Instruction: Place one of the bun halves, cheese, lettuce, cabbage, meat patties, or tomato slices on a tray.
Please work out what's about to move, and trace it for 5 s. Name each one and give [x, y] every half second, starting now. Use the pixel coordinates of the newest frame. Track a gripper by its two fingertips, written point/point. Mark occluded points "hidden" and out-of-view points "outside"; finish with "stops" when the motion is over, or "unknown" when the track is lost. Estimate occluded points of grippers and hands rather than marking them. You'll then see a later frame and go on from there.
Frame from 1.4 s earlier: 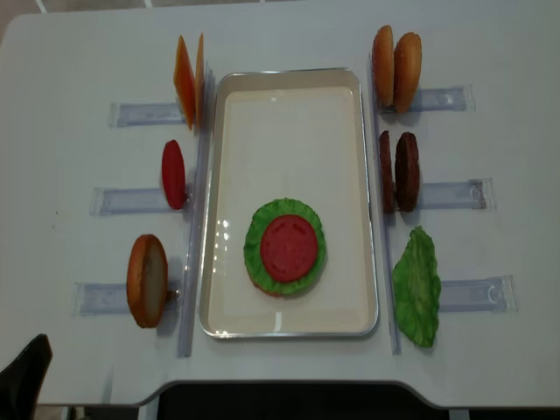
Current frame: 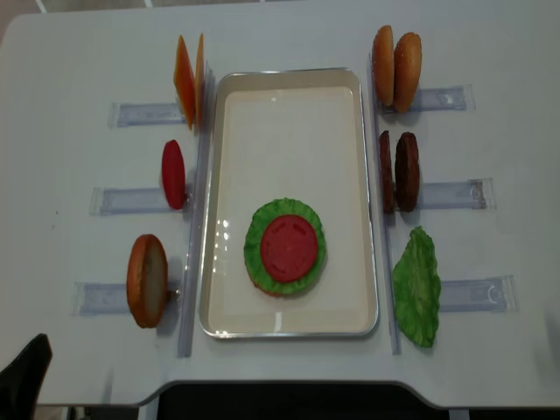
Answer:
right gripper: outside outside outside [556, 72]/[558, 72] [527, 68]/[558, 67] [466, 85]/[523, 83] [419, 91]/[478, 91] [384, 126]/[439, 122] [367, 152]/[418, 147] [361, 158]/[411, 154] [356, 165]/[403, 162]

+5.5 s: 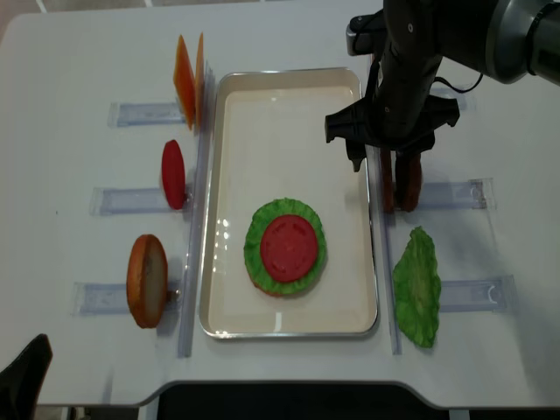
brown meat patty: [386, 171] [387, 172] [392, 173] [393, 167] [383, 140] [367, 128] [335, 155] [303, 181] [293, 212] [283, 231] [274, 238]
right gripper: [356, 171]/[403, 167] [376, 164]/[400, 162] [384, 162]/[400, 160] [388, 152]/[397, 150] [379, 124]/[389, 121] [364, 111]/[374, 108] [337, 138]/[346, 139] [310, 166]/[318, 170] [300, 193]/[308, 198] [289, 212]/[297, 217] [280, 221]/[289, 226]

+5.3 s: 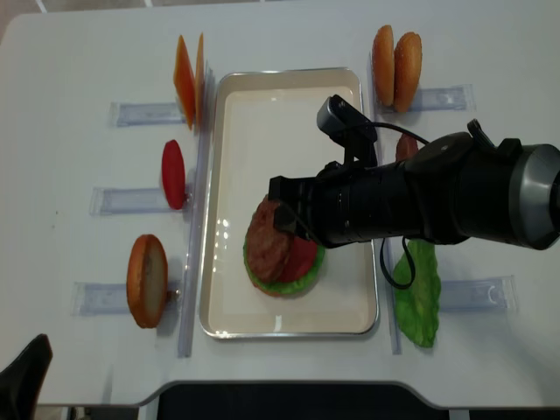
brown meat patty: [270, 238] [269, 239] [271, 239] [275, 241] [278, 243] stops
right gripper: [277, 221]/[285, 227] [276, 222]/[284, 228] [276, 222]/[287, 228] [274, 220]/[291, 230] [273, 218]/[294, 232] [274, 217]/[295, 234] [280, 221]/[304, 235] [291, 224]/[321, 231] [316, 202]/[366, 190] [357, 141]/[413, 122] [454, 90]/[503, 77]

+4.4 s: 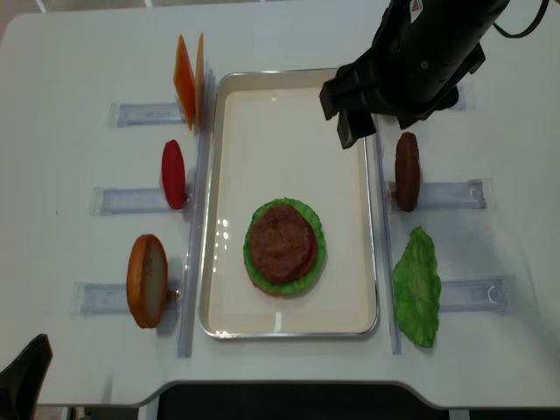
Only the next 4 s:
right gripper: [346, 147]/[403, 128] [442, 96]/[492, 83] [519, 82]/[558, 74] [533, 183]/[558, 179] outside outside outside outside outside

